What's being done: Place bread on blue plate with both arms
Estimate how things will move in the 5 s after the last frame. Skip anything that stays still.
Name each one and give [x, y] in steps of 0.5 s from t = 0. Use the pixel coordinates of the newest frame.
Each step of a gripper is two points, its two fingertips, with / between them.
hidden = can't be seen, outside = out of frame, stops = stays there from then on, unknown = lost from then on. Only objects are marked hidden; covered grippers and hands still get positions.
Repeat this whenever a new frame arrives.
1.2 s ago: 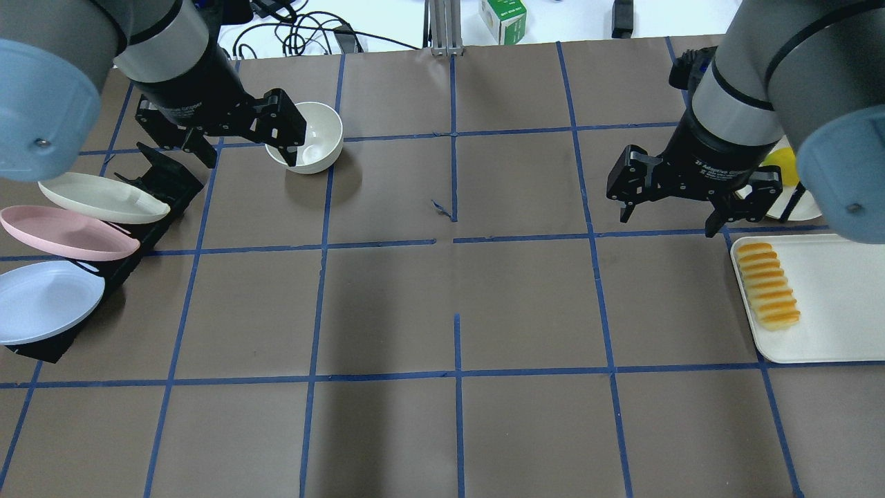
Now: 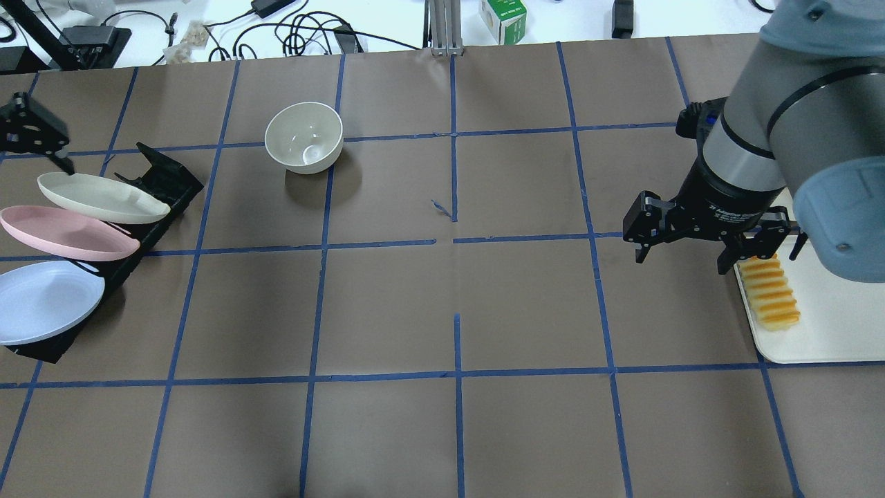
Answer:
blue plate: [39, 302] [39, 302] [39, 302] [39, 302] [39, 299] [39, 297] [31, 290] [19, 288] [11, 285] [11, 277] [76, 257]
ridged golden bread: [767, 285] [767, 285] [767, 285] [767, 285] [767, 285] [767, 285] [770, 284] [777, 283] [785, 267] [782, 233] [739, 207]
robot's left gripper: outside/[74, 172] outside outside outside outside outside/[6, 310] outside outside outside outside outside
robot's right gripper: [640, 256]/[715, 267] [704, 260]/[776, 273] [758, 274]/[825, 283] [758, 276]/[816, 280] [751, 274]/[806, 279] [746, 278]/[799, 283] [756, 282]/[782, 284] [773, 282]/[778, 282] [791, 256]/[797, 257] [786, 228]/[791, 229] [762, 196]/[767, 197]

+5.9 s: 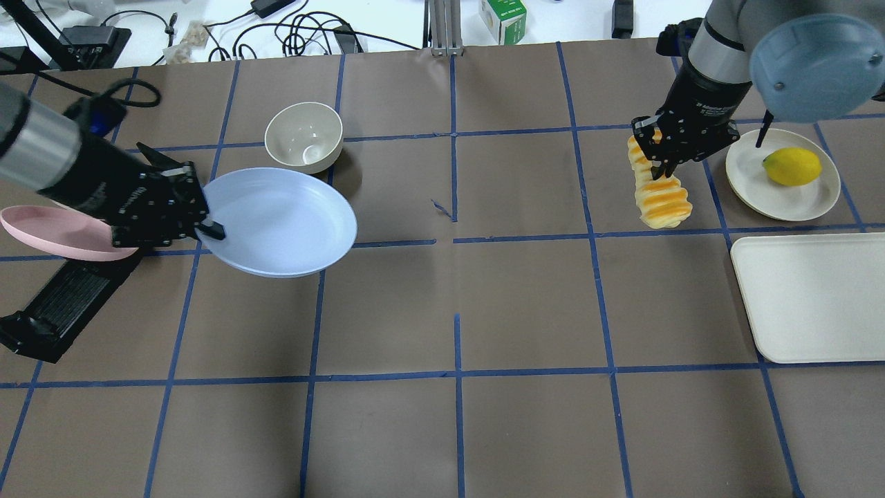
blue plate: [277, 223] [409, 220] [445, 223] [467, 252] stops
ridged golden bread: [658, 181] [643, 186] [614, 191] [581, 198] [523, 220] [471, 239] [466, 255] stops
robot's left gripper: [271, 237]/[272, 236] [372, 235]/[372, 235] [406, 236]/[406, 236] [412, 252]/[426, 246] [360, 218]/[400, 195] [283, 197]/[337, 174] [220, 177]/[289, 160] [198, 149]/[272, 150] [201, 146]/[271, 143] stops
robot's right gripper: [651, 179]/[656, 179] [642, 183]/[647, 183] [614, 188]/[619, 188] [576, 191]/[581, 191] [520, 206]/[524, 206] [471, 223]/[476, 224] [464, 247]/[469, 247] [451, 244]/[484, 246] [471, 213]/[524, 220] [558, 187]/[618, 197] [619, 204]/[694, 214]

